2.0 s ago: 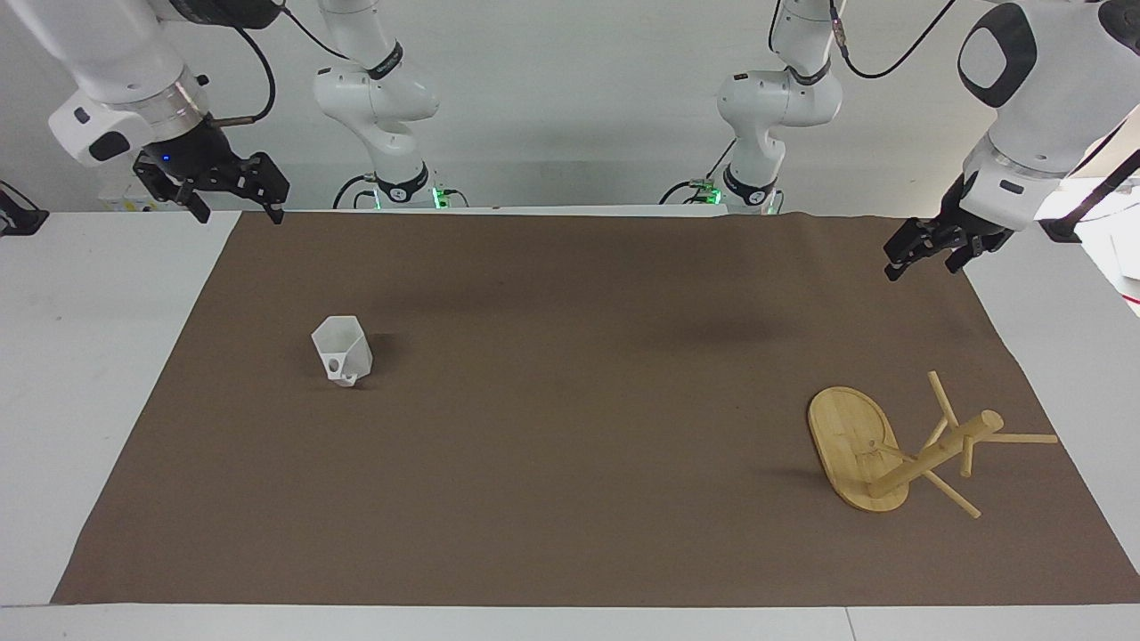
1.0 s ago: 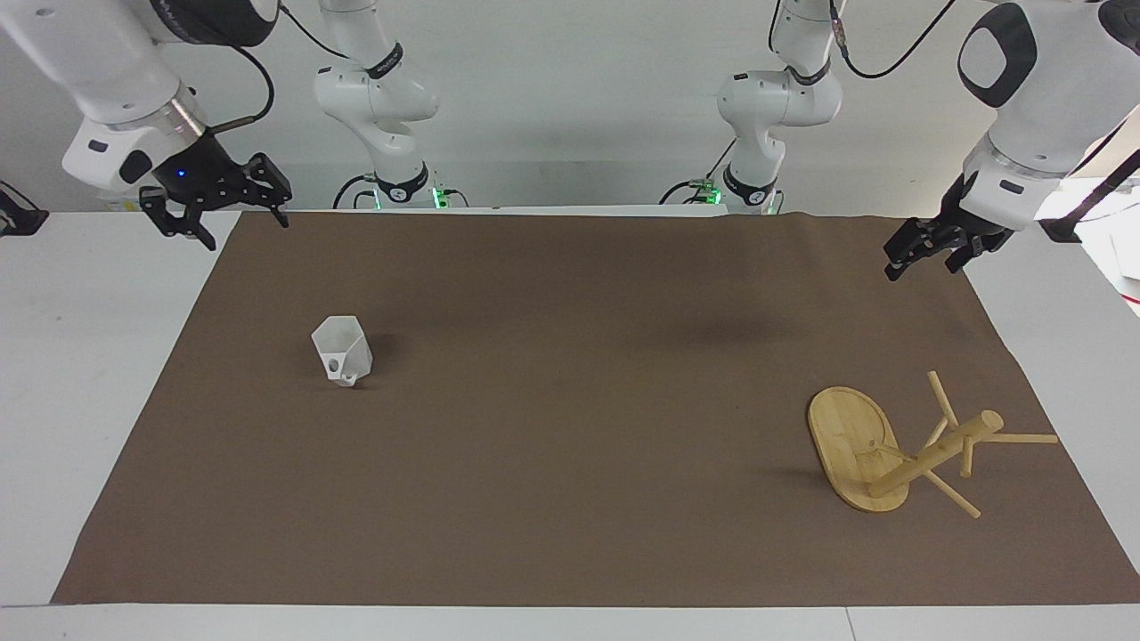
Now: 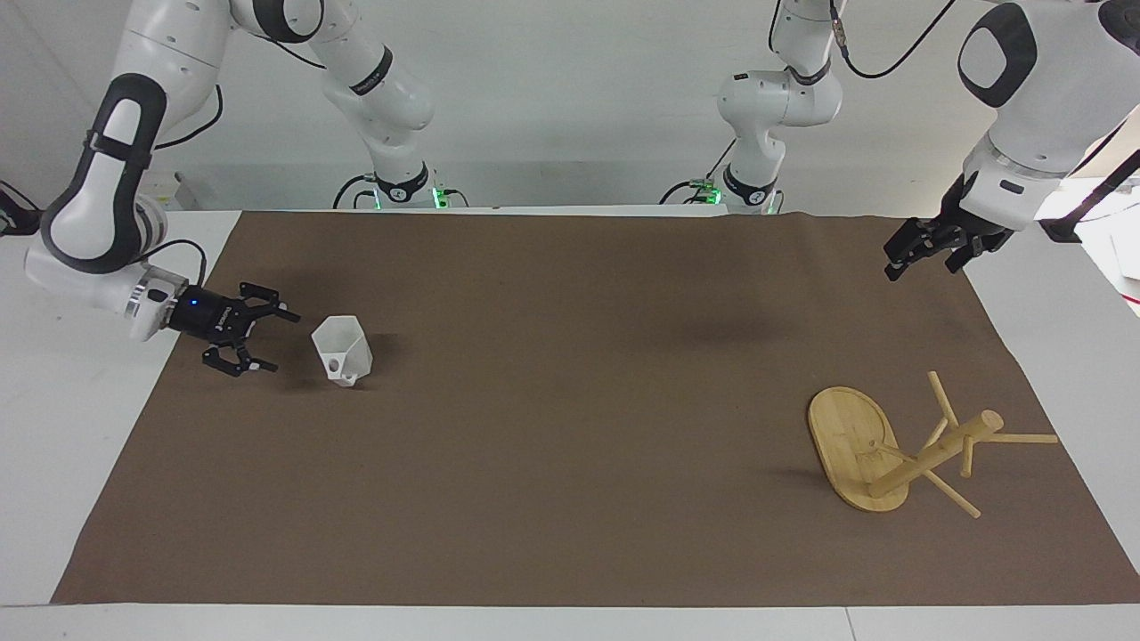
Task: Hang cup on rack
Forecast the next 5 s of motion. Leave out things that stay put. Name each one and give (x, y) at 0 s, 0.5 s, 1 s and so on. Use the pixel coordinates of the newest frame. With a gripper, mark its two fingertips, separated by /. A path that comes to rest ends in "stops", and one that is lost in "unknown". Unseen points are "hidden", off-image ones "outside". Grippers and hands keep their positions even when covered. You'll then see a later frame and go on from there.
white faceted cup: (342, 351) (342, 351) (342, 351) (342, 351) (343, 351) (347, 349) (369, 353) (471, 361) (583, 353) (618, 341) (622, 337)
robot's left gripper: (895, 274)/(951, 267) (895, 274)/(951, 267) (895, 274)/(951, 267) (895, 274)/(951, 267) (888, 274)/(945, 267) (889, 272)/(946, 265) (893, 274)/(950, 267) (843, 276)/(900, 268) (697, 271)/(748, 260) (644, 319)/(696, 309) (634, 332)/(684, 327)
robot's right gripper: (277, 368)/(298, 323) (304, 368)/(322, 327) (316, 375)/(334, 334) (328, 376)/(344, 334) (340, 377)/(354, 335) (352, 374)/(365, 333) (377, 375)/(386, 342) (484, 396)/(493, 356) (606, 379)/(617, 340) (622, 369)/(634, 331) (623, 367)/(635, 329)

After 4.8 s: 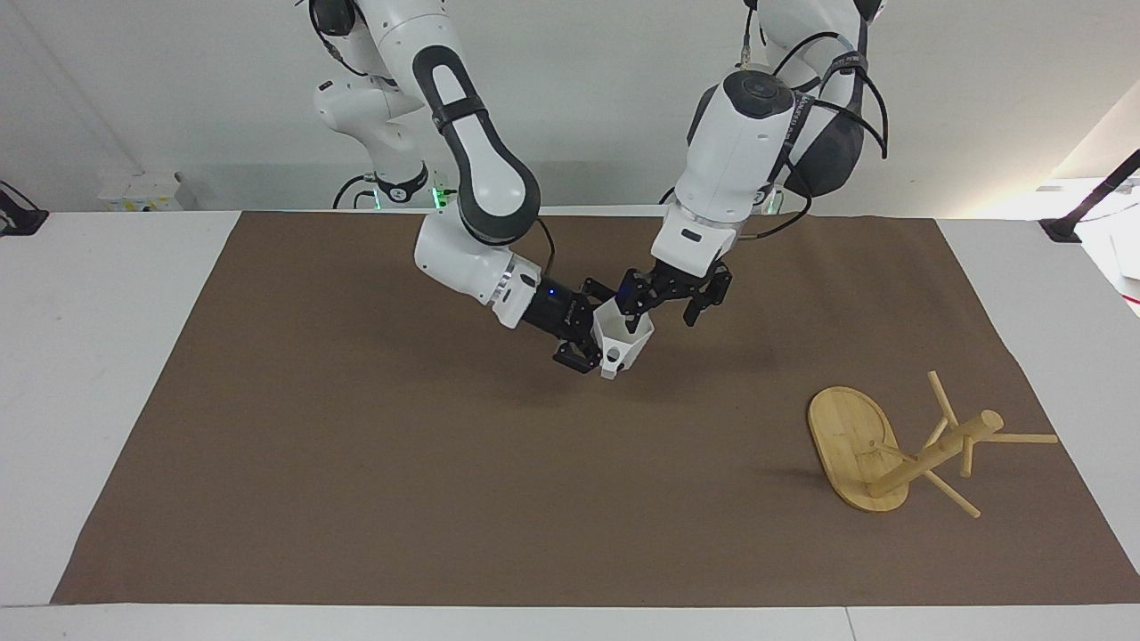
white faceted cup: (622, 337) (622, 336) (622, 335) (629, 336) (655, 340) (761, 359) (800, 388) (834, 414) (847, 427) (860, 443) (871, 457)
robot's left gripper: (633, 330)/(687, 323) (638, 330)/(675, 328) (649, 326)/(654, 326) (650, 326)/(653, 326) (673, 328)/(675, 328) (787, 339)/(789, 338) (825, 365)/(826, 365) (851, 391)/(852, 390) (863, 407)/(864, 406) (875, 408)/(876, 408) (873, 409)/(890, 400)
robot's right gripper: (623, 367)/(635, 330) (623, 367)/(636, 329) (627, 364)/(639, 327) (627, 364)/(639, 326) (578, 362)/(599, 315) (433, 379)/(450, 331) (294, 345)/(317, 293) (225, 289)/(274, 242) (181, 213)/(249, 194) (209, 201)/(273, 194) (197, 203)/(263, 201)

